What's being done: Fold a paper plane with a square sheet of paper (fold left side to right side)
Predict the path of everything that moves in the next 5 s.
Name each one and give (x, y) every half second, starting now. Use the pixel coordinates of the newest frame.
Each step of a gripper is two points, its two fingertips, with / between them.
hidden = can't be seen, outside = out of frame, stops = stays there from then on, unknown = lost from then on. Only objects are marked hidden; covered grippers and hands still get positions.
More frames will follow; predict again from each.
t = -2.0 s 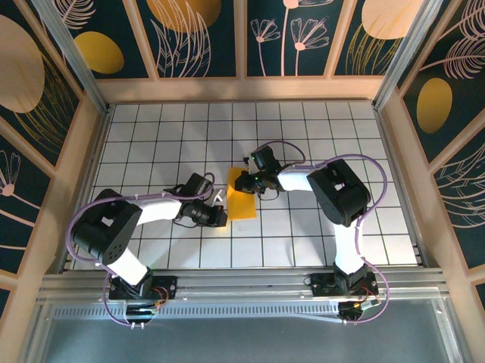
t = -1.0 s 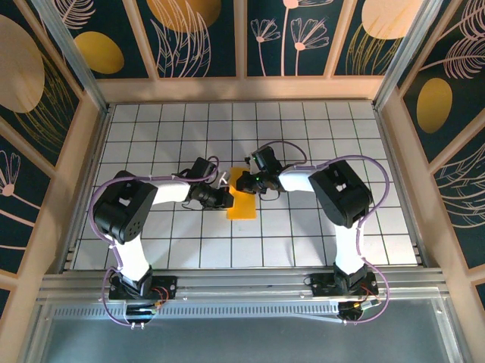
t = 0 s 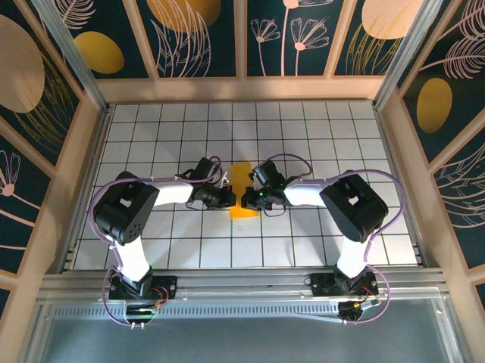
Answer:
robot's left gripper: (235, 204)/(235, 204) (237, 188)/(237, 188) (236, 186)/(236, 186) (234, 178)/(234, 178) (231, 165)/(231, 165) (226, 159)/(226, 159) (232, 181)/(232, 181) (234, 190)/(234, 190) stops
robot's right gripper: (243, 206)/(243, 206) (243, 206)/(243, 206) (244, 205)/(244, 205) (243, 203)/(244, 203) (244, 202)/(244, 202) (243, 202)/(243, 202) (243, 202)/(243, 202) (243, 202)/(243, 202) (254, 195)/(262, 198) (256, 207)/(261, 210) (254, 207)/(259, 210)

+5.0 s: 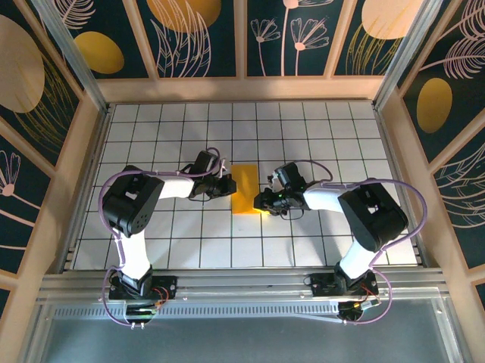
robot's left gripper: (236, 190)/(236, 190) (236, 190)/(236, 190) (236, 190)/(237, 190) (227, 182)/(235, 181) (239, 203)/(251, 211) (246, 202)/(259, 213) (252, 205)/(252, 205) (251, 199)/(251, 199) (253, 203)/(253, 203) (249, 204)/(249, 204) (242, 202)/(242, 202)
robot's right gripper: (254, 207)/(259, 210) (251, 200)/(256, 203) (252, 187)/(256, 190) (255, 188)/(255, 188) (255, 188)/(255, 188) (255, 188)/(255, 188) (255, 187)/(255, 187) (261, 176)/(266, 179) (261, 203)/(261, 203) (259, 214)/(259, 214) (258, 214)/(258, 214)

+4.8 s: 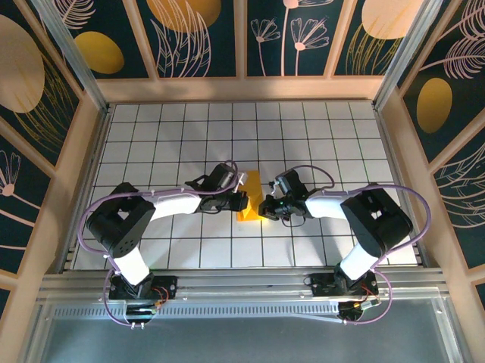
robot's left gripper: (246, 203)/(246, 203) (240, 202)/(240, 202) (239, 200)/(239, 200) (239, 200)/(239, 200) (239, 200)/(239, 200) (240, 200)/(240, 200) (241, 200)/(241, 200) (241, 200)/(241, 200) (241, 199)/(242, 199) (233, 184)/(237, 185) (238, 207)/(239, 207)
robot's right gripper: (259, 214)/(259, 214) (258, 214)/(258, 214) (258, 214)/(258, 214) (258, 214)/(258, 214) (258, 214)/(258, 214) (258, 212)/(258, 212) (250, 198)/(250, 198) (248, 200)/(248, 200) stops

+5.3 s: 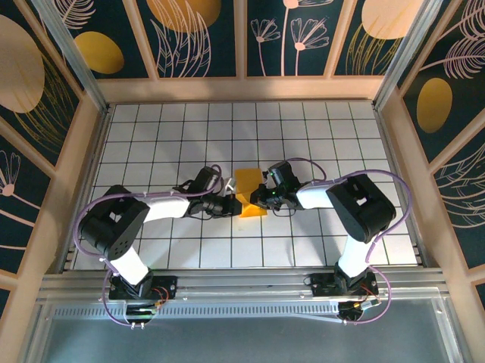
robot's right gripper: (250, 202)/(250, 202) (250, 203)/(250, 203) (250, 202)/(250, 203) (250, 202)/(250, 203) (250, 202)/(250, 202) (249, 191)/(249, 191) (251, 195)/(251, 195) (247, 197)/(247, 197) (249, 202)/(249, 202) (250, 202)/(250, 202) (259, 194)/(259, 194)

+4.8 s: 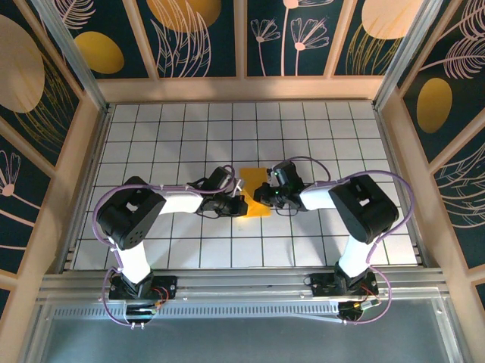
robot's left gripper: (246, 213)/(246, 213) (246, 213)/(246, 213) (246, 213)/(246, 213) (246, 212)/(246, 212) (251, 209)/(251, 209) (255, 207)/(255, 207) (254, 209)/(254, 209) (253, 214)/(253, 214) (251, 217)/(251, 217) (254, 211)/(254, 211) (250, 197)/(250, 197)
robot's right gripper: (255, 198)/(255, 198) (267, 188)/(267, 188) (268, 186)/(268, 186) (258, 195)/(258, 195) (258, 195)/(258, 195) (258, 195)/(258, 195) (258, 195)/(258, 195) (257, 196)/(257, 196) (257, 196)/(257, 196) (258, 195)/(258, 195) (261, 189)/(261, 189)

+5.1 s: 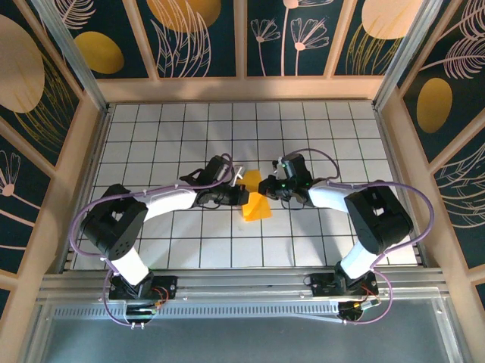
robot's left gripper: (248, 199)/(248, 199) (245, 206)/(245, 206) (245, 206)/(245, 206) (245, 208)/(245, 208) (249, 218)/(249, 218) (249, 220)/(249, 220) (250, 216)/(250, 216) (249, 218)/(249, 218) (249, 218)/(249, 218) (249, 218)/(249, 218) (253, 212)/(253, 212)
robot's right gripper: (258, 190)/(258, 190) (256, 196)/(256, 196) (254, 201)/(254, 201) (254, 201)/(254, 201) (254, 201)/(254, 201) (254, 201)/(254, 201) (254, 201)/(254, 201) (254, 200)/(254, 200) (254, 197)/(254, 197) (252, 202)/(252, 202) (252, 202)/(252, 202)

